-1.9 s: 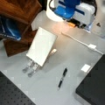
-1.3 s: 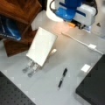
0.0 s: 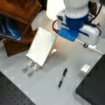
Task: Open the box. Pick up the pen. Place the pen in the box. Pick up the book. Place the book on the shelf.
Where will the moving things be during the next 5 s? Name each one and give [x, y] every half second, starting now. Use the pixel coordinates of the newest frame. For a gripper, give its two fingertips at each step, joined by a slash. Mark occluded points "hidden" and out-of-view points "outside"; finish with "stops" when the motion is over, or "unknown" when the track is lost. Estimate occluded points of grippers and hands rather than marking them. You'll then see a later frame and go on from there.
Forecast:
gripper: [71, 39]/[85, 46] [71, 50]/[84, 56] [72, 57]/[85, 60] [73, 62]/[84, 63] [76, 64]/[88, 65] [78, 66]/[90, 66] [80, 69]/[92, 68] [82, 71]/[94, 70] [83, 73]/[94, 71] [83, 73]/[94, 71] [83, 71]/[94, 70]

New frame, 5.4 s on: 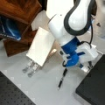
black box lid with white tab: [97, 85] [97, 85] [97, 85] [98, 84] [99, 83] [102, 85] [103, 88] hidden hidden hidden hidden
gripper: [86, 69]/[92, 68] [89, 69]/[90, 69] [89, 68]/[90, 68] [91, 65]/[92, 65] [94, 63]/[96, 63] [103, 59]/outside outside outside outside outside outside

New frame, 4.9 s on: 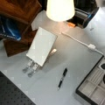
gripper: outside outside outside outside [96, 56]/outside [75, 52]/[94, 57] [63, 54]/[81, 57] [61, 60]/[78, 60] [55, 62]/[71, 59] [56, 66]/[71, 62] [55, 71]/[70, 67]

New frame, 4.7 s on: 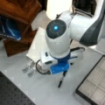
black pen: [63, 79] [63, 79] [63, 79] [63, 79] [63, 79] [63, 79] [61, 78] [61, 77] [62, 75] [64, 70] [68, 64]
gripper: [56, 68]/[71, 64] [55, 73]/[69, 69] [55, 77]/[69, 73] [55, 78]/[69, 75] [55, 80]/[69, 77] [55, 80]/[69, 78] [59, 80]/[63, 79] [60, 80]/[62, 79] [61, 77]/[63, 77] [63, 71]/[65, 71] [67, 64]/[69, 64]

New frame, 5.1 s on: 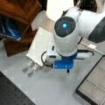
black pen: [69, 63] [81, 64] [94, 64] [101, 73] [103, 80] [103, 84] [103, 85] [103, 83] [103, 84] stops
gripper: [68, 63]/[70, 64] [81, 62]/[84, 63] [93, 63]/[95, 64] [101, 71]/[103, 73] outside outside outside outside [102, 77]/outside [100, 72]/outside [98, 64]/outside

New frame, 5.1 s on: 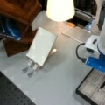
gripper: [96, 62]/outside [85, 55]/[103, 62] [73, 48]/[89, 54] [59, 45]/[74, 50] [54, 46]/[68, 51] [48, 44]/[61, 49] [46, 42]/[58, 47] [47, 40]/[58, 45] [46, 40]/[56, 44] [45, 40]/[55, 43] [44, 39]/[54, 42]

